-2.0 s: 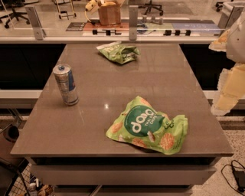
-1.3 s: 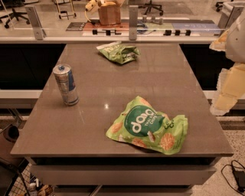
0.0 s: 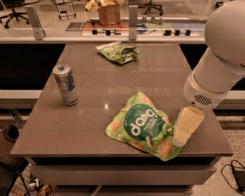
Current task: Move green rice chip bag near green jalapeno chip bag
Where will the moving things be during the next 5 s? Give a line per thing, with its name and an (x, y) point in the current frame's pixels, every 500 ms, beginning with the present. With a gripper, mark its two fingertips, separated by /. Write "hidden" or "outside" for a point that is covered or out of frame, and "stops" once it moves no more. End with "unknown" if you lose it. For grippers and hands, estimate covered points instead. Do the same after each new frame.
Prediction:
green Dang rice chip bag: (143, 127) (143, 126) (143, 123) (144, 121) (144, 118) (146, 116) (146, 116) (146, 118) stops
robot gripper: (177, 144)/(188, 94) (172, 157)/(182, 102) (169, 154)/(177, 109) (168, 143)/(173, 116) (166, 132)/(168, 122) (168, 129)/(169, 123) (168, 129)/(169, 123) (168, 143)/(172, 115) (168, 158)/(176, 107) (165, 160)/(176, 103) (153, 152)/(168, 99)

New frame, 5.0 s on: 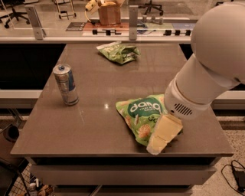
green Dang rice chip bag: (147, 119) (146, 117) (145, 115) (145, 113) (145, 110) (146, 109) (147, 105) (149, 93) (154, 80) (158, 65) (163, 50)
robot gripper: (153, 152)/(168, 99) (142, 148)/(160, 99) (139, 142)/(156, 102) (141, 137)/(153, 107) (144, 128)/(149, 116) (144, 126)/(149, 115) (145, 122)/(150, 111) (147, 108)/(152, 97) (151, 93)/(156, 82) (155, 77)/(160, 66) (159, 60)/(163, 51)

